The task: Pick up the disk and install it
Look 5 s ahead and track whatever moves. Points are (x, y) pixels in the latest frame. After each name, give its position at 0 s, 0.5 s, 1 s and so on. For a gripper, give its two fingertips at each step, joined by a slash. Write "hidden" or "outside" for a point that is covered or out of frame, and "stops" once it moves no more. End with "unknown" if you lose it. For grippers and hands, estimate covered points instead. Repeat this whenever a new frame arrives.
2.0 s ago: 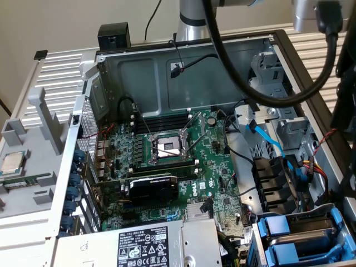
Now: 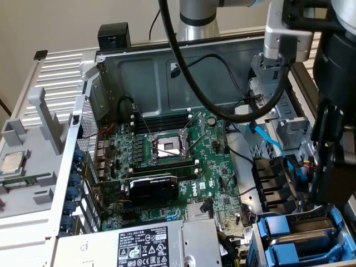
black two-finger gripper: (316, 204)/(309, 172) (314, 202)/(307, 172) (313, 201)/(306, 172) (311, 199)/(305, 172) (310, 198)/(303, 172) (308, 196)/(302, 174) (307, 195)/(301, 176) (305, 195)/(300, 178) (303, 194)/(299, 180) (303, 190)/(301, 183) (303, 188)/(301, 184)

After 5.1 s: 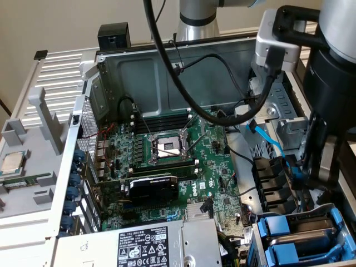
multicolored power cable bundle: (315, 179) (314, 177) (311, 177) (308, 179) (309, 178) (310, 177) (313, 176) (315, 175) stops
black two-finger gripper: (303, 187)/(301, 183) (301, 184)/(300, 180) (297, 184)/(296, 180) (293, 185)/(292, 181) (294, 185)/(292, 181) (296, 183)/(295, 179) (299, 183)/(298, 179) (303, 183)/(302, 179) (304, 183)/(303, 179) (304, 183)/(303, 178) (306, 184)/(304, 176)

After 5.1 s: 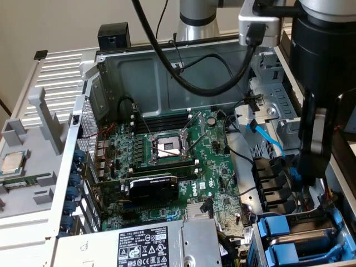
black two-finger gripper: (306, 185)/(304, 175) (310, 173)/(307, 162) (313, 173)/(309, 162) (316, 175)/(313, 163) (322, 180)/(318, 167) (330, 185)/(326, 171) (335, 184)/(330, 170) (338, 184)/(333, 170) stops

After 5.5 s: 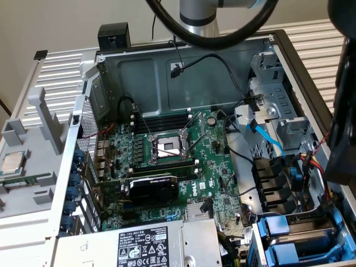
black two-finger gripper: (338, 186)/(333, 171) (336, 185)/(331, 166) (334, 184)/(326, 158) (331, 184)/(321, 151) (330, 186)/(319, 150) (328, 189)/(316, 151) (325, 193)/(312, 155) (323, 198)/(308, 160) (322, 200)/(307, 162) stops

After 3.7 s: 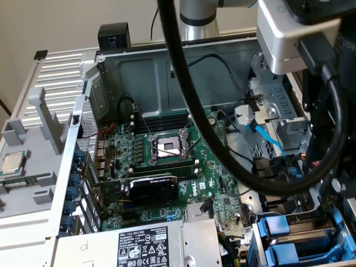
black two-finger gripper: (322, 200)/(307, 162) (322, 201)/(307, 163) (323, 202)/(308, 164) (323, 203)/(308, 165) (323, 204)/(309, 166) (325, 206)/(311, 168) (326, 207)/(312, 170) (328, 209)/(314, 171) (328, 211)/(314, 174) (326, 214)/(313, 177) (323, 216)/(311, 180)

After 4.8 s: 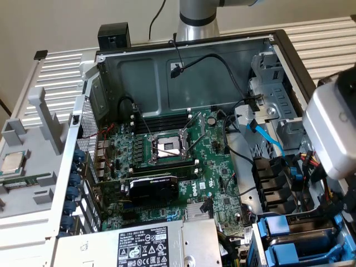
black two-finger gripper: (324, 215)/(311, 179) (322, 217)/(309, 181) (320, 218)/(307, 183) (318, 219)/(305, 185) (316, 220)/(303, 188) (313, 221)/(302, 191) (312, 220)/(301, 192) (310, 220)/(300, 194) (309, 219)/(300, 196) (308, 218)/(300, 198) (307, 217)/(301, 199)

